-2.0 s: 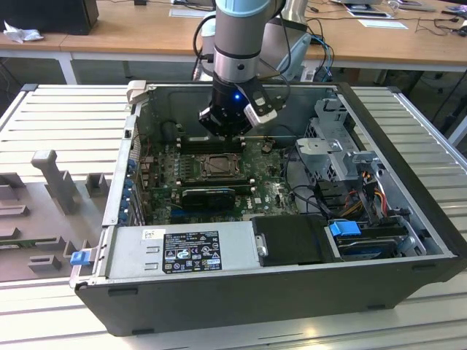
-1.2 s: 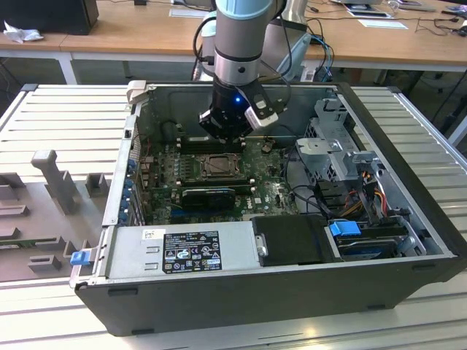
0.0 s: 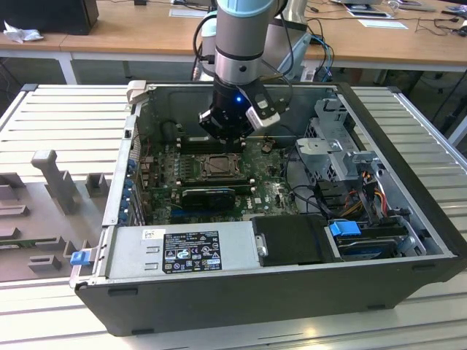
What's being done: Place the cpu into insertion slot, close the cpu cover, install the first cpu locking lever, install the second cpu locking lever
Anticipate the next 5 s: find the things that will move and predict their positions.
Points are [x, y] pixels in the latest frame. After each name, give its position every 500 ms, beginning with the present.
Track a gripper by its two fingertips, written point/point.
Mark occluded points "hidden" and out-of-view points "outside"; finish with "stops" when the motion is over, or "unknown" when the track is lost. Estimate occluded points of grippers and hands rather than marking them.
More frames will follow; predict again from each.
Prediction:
gripper: [228, 151]/[228, 151] [229, 154]/[228, 154] [229, 157]/[229, 157] [230, 160]/[229, 160] [230, 165]/[229, 165] [229, 169]/[228, 169] [221, 170]/[221, 170] [212, 171]/[211, 171] [210, 175]/[210, 175] [206, 173]/[206, 174] [205, 176]/[204, 176]

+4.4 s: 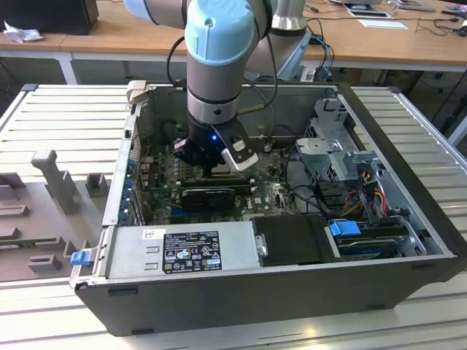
gripper: [207, 174]/[207, 174] [205, 176]/[205, 176] [203, 175]/[203, 175] [201, 176]/[201, 176] [201, 176]/[201, 176] [199, 175]/[199, 175] [199, 163]/[199, 163] [206, 157]/[206, 158] [216, 158]/[216, 158] [217, 165]/[216, 165] [208, 169]/[208, 170]

